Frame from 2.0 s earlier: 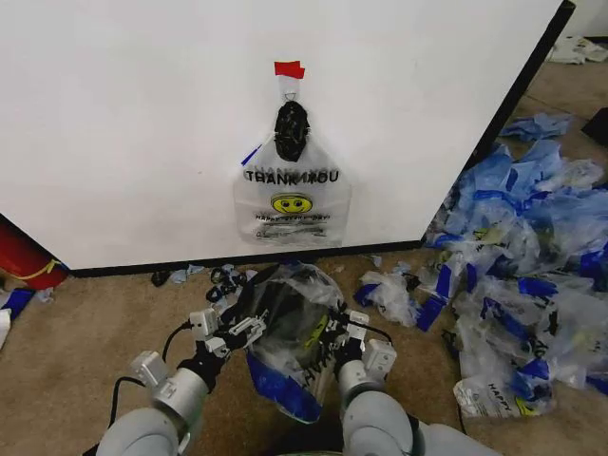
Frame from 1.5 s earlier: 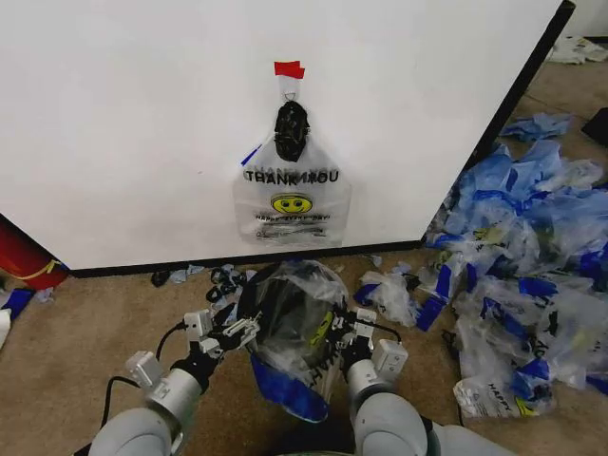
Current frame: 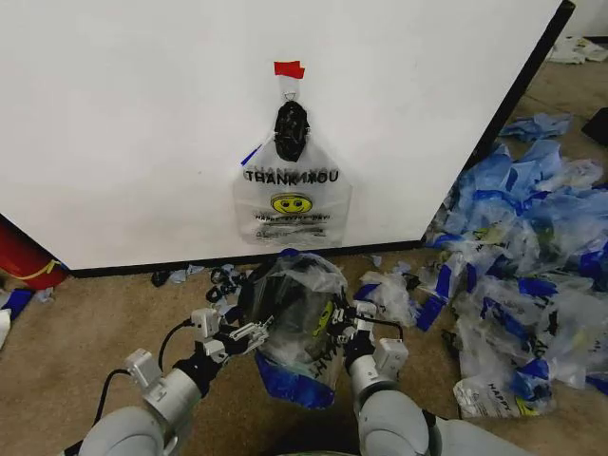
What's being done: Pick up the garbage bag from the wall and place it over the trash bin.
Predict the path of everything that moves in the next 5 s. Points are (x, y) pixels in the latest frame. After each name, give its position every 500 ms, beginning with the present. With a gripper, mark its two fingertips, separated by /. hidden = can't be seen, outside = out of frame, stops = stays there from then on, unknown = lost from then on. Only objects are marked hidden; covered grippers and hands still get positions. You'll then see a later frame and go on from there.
round black trash bin: (291, 309) (290, 309) (290, 310) (288, 310) (285, 310) (287, 311) (291, 313) (296, 314) (301, 315) (299, 317) (296, 318)
robot's left gripper: (249, 302)/(277, 304) (247, 305)/(276, 307) (254, 304)/(272, 305) (261, 307)/(265, 307) (260, 308)/(264, 308) (262, 312)/(262, 312) (260, 304)/(260, 304) (252, 295)/(252, 295) (242, 285)/(242, 285) (230, 282)/(230, 282) (230, 298)/(230, 298)
robot's right gripper: (336, 294)/(336, 294) (337, 295)/(336, 295) (337, 294)/(337, 294) (334, 294)/(334, 294) (332, 295)/(332, 295) (333, 295)/(333, 295) (338, 296)/(338, 296) (346, 295)/(346, 295) (350, 293)/(350, 293) stops

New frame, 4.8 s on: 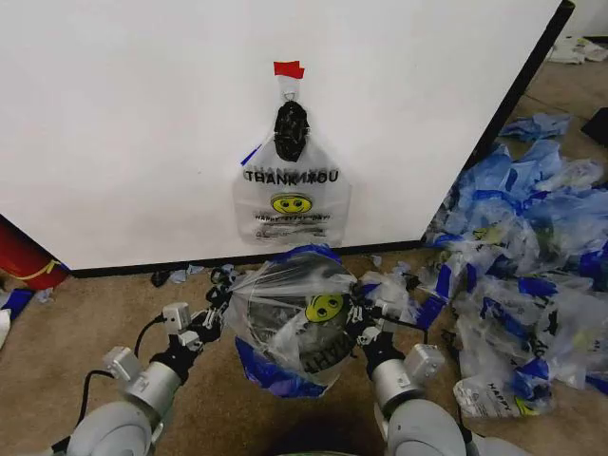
translucent smiley garbage bag with blue handles: (295, 320) (292, 323) (292, 324) (295, 316) (296, 314) (314, 291) (324, 274) (324, 271) (321, 273) stops
round black trash bin: (298, 318) (294, 317) (292, 318) (297, 310) (300, 308) (319, 285) (331, 267) (331, 266) (329, 267) (325, 267) (320, 268)
robot's left gripper: (229, 292)/(229, 292) (232, 301)/(233, 301) (239, 305)/(239, 305) (235, 300)/(240, 299) (217, 291)/(238, 288) (219, 292)/(246, 282) (246, 303)/(268, 289) (255, 304)/(274, 289) (261, 300)/(274, 289) (265, 297)/(269, 294) (267, 304)/(267, 304)
robot's right gripper: (351, 290)/(350, 290) (345, 289)/(345, 289) (342, 290)/(342, 290) (349, 288)/(348, 288) (351, 285)/(351, 285) (368, 266)/(368, 266) (380, 256)/(380, 256) (378, 257)/(378, 257) (376, 258)/(375, 258) (376, 257)/(376, 257) (367, 260)/(367, 260)

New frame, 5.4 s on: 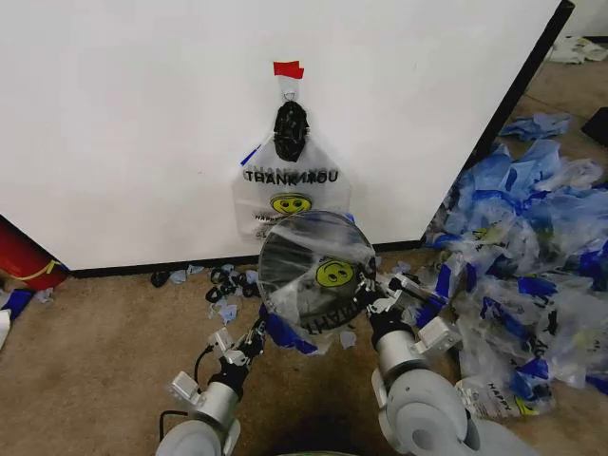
translucent smiley garbage bag with blue handles: (314, 280) (312, 280) (314, 290) (314, 312) (304, 340) (294, 367) (291, 374) (293, 368) stops
round black trash bin: (315, 273) (314, 277) (316, 286) (314, 310) (304, 338) (295, 367) (292, 375) (294, 370) stops
robot's left gripper: (267, 314)/(267, 314) (260, 315)/(260, 315) (237, 311)/(246, 307) (213, 302)/(239, 294) (213, 283)/(240, 280) (232, 286)/(257, 292) (239, 304)/(261, 310) (248, 302)/(268, 306) (274, 299)/(288, 298) (284, 300)/(287, 300) (281, 297)/(281, 297)
robot's right gripper: (362, 265)/(362, 265) (359, 269)/(359, 269) (363, 272)/(363, 272) (360, 295)/(360, 295) (347, 322)/(347, 322) (333, 336)/(332, 336) (325, 327)/(325, 328) (324, 322)/(324, 322) stops

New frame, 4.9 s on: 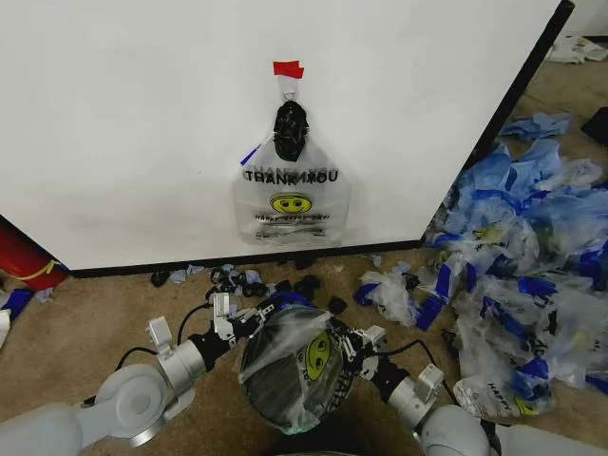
translucent smiley garbage bag with blue handles: (295, 365) (293, 368) (295, 364) (294, 363) (293, 357) (292, 349) (295, 341) (305, 320) (309, 301) (296, 295) (294, 300)
round black trash bin: (296, 367) (295, 368) (295, 365) (295, 365) (294, 359) (294, 352) (297, 344) (306, 323) (309, 305) (296, 300) (294, 305)
robot's left gripper: (282, 298)/(282, 298) (275, 297)/(275, 297) (273, 303)/(273, 303) (271, 301)/(272, 301) (252, 286)/(260, 286) (243, 280)/(263, 278) (225, 264)/(249, 265) (234, 235)/(264, 235) (294, 275)/(311, 270) (302, 293)/(302, 292) (305, 300)/(305, 300)
robot's right gripper: (327, 318)/(327, 318) (326, 320)/(326, 321) (328, 312)/(328, 312) (328, 311)/(328, 311) (332, 307)/(331, 307) (330, 306)/(330, 306) (331, 306)/(331, 306) (346, 281)/(345, 281) (348, 270)/(348, 270) (332, 263)/(332, 263) (330, 266)/(330, 266)

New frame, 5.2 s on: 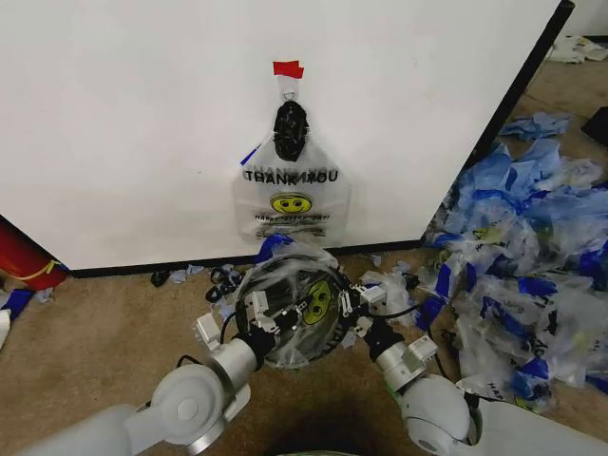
translucent smiley garbage bag with blue handles: (293, 302) (296, 301) (302, 301) (307, 300) (310, 301) (310, 303) (311, 299) (315, 295) (321, 292) (325, 286) (324, 286)
round black trash bin: (293, 307) (296, 304) (303, 301) (309, 297) (312, 296) (312, 299) (313, 296) (316, 293) (322, 288) (327, 280) (326, 281)
robot's left gripper: (310, 296)/(310, 296) (315, 284)/(315, 284) (322, 286)/(322, 286) (327, 283)/(327, 283) (324, 281)/(324, 280) (323, 278)/(323, 278) (328, 279)/(328, 279) (326, 276)/(326, 276) (333, 273)/(333, 273) (338, 275)/(339, 275) (341, 278)/(341, 278)
robot's right gripper: (332, 269)/(332, 269) (335, 272)/(334, 272) (334, 273)/(334, 273) (336, 277)/(336, 277) (335, 281)/(335, 281) (331, 287)/(331, 288) (343, 273)/(343, 273) (352, 266)/(351, 266) (354, 273)/(354, 273) (362, 261)/(361, 261) (362, 257)/(362, 257)

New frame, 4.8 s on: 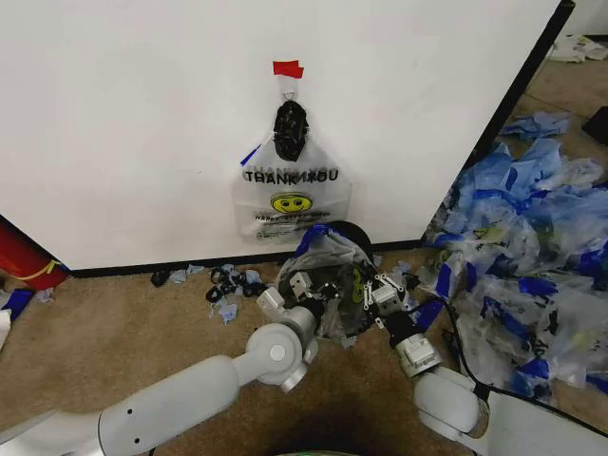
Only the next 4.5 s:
translucent smiley garbage bag with blue handles: (326, 287) (322, 285) (317, 293) (319, 296) (326, 293) (326, 296) (315, 310) (304, 323) (297, 334) (292, 343)
round black trash bin: (328, 282) (324, 280) (318, 288) (320, 293) (328, 292) (328, 296) (315, 308) (304, 320) (298, 330) (293, 338)
robot's left gripper: (339, 279)/(339, 279) (348, 275)/(348, 275) (354, 273)/(354, 273) (352, 273)/(352, 273) (348, 277)/(348, 276) (324, 277)/(324, 277) (292, 265)/(292, 265) (261, 239)/(261, 239) (259, 244)/(259, 244) (258, 250)/(258, 250)
robot's right gripper: (361, 259)/(361, 259) (358, 258)/(358, 258) (352, 270)/(352, 270) (352, 269)/(352, 269) (360, 267)/(360, 267) (367, 269)/(367, 270) (355, 279)/(355, 279) (342, 302)/(341, 302) (326, 322)/(325, 322) (334, 324)/(333, 324)

